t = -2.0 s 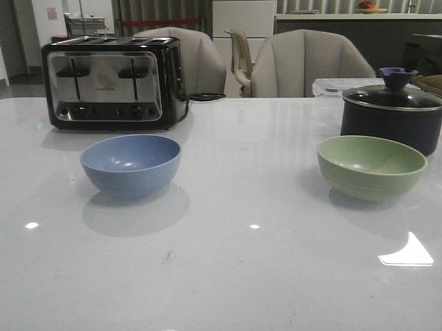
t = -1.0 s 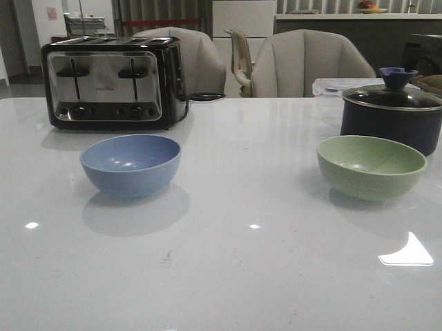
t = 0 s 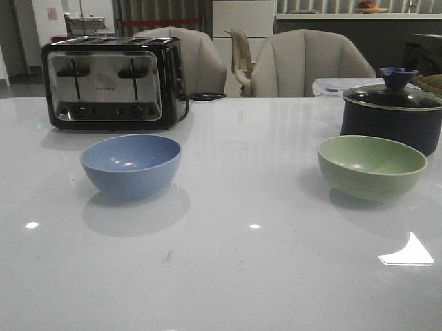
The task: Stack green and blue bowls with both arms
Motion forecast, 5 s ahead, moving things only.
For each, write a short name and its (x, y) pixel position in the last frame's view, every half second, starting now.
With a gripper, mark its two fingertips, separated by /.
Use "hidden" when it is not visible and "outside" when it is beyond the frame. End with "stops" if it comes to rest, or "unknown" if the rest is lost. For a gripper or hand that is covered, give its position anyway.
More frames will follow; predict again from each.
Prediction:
green bowl: (372, 168) (372, 168) (372, 168) (372, 168) (372, 168) (371, 166) (318, 163) (266, 178) (260, 187) stops
robot's right gripper: outside outside outside (421, 148)/outside (386, 175)/(426, 173) (397, 168)/(412, 168) (352, 158)/(366, 157) (280, 168)/(293, 167) (278, 193)/(309, 190) (296, 74)/(333, 73) outside

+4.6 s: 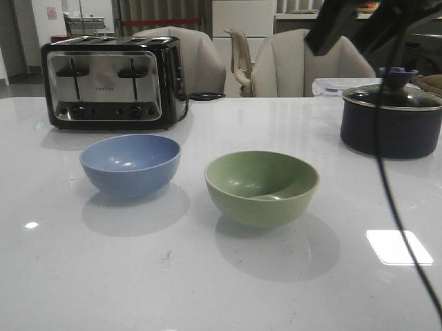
blue bowl: (131, 166) (131, 166) (131, 166) (131, 166) (131, 166) (132, 166) (128, 146) (150, 96) (229, 113) (263, 152) (262, 170)
robot's left gripper: outside outside outside outside/(35, 101) (73, 140)/(108, 146) (88, 162)/(113, 168) (96, 153)/(104, 155) (92, 70)/(101, 70) (200, 101)/(209, 100) (217, 156)/(239, 156) (201, 63)/(236, 58)
robot's right gripper: (321, 51)/(361, 50) outside outside stops

